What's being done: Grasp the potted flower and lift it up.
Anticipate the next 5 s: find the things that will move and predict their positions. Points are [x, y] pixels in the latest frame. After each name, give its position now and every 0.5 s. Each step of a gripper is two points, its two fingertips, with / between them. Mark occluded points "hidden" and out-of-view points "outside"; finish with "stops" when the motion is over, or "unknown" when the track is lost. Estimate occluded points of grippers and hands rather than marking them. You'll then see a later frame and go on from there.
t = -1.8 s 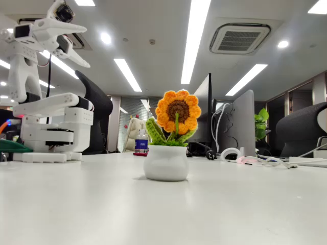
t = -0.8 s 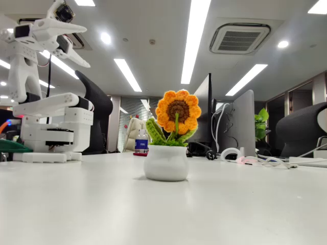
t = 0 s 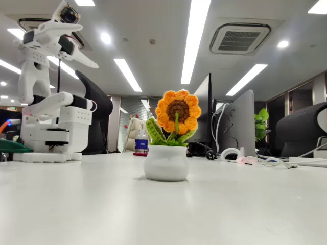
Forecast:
gripper: [82, 31]/[81, 72] [83, 31]/[82, 72] [96, 26]/[87, 71] [114, 36]/[96, 83] [132, 46]/[106, 89] [143, 55]/[114, 94] [147, 60]/[115, 100] [159, 89]/[121, 117] [171, 101]/[130, 124] [171, 103]/[130, 125] [172, 106]/[131, 125]

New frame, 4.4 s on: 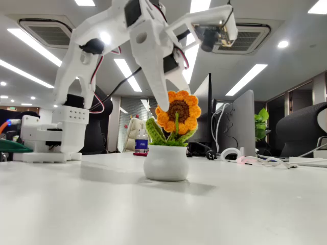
crocheted sunflower in white pot: [171, 137] [171, 137] [170, 134] [169, 122] [168, 110] [151, 64] [136, 43] [127, 36] [113, 33] [100, 30] [98, 29]
gripper: [171, 103]/[130, 125] [173, 104]/[131, 125] [173, 110]/[132, 127] [173, 119]/[171, 120] [174, 116]/[172, 117] [153, 52]/[152, 54] [131, 33]/[130, 34] [117, 30]/[117, 31] [104, 25]/[104, 26] [91, 26]/[91, 28] [88, 25]/[88, 26]

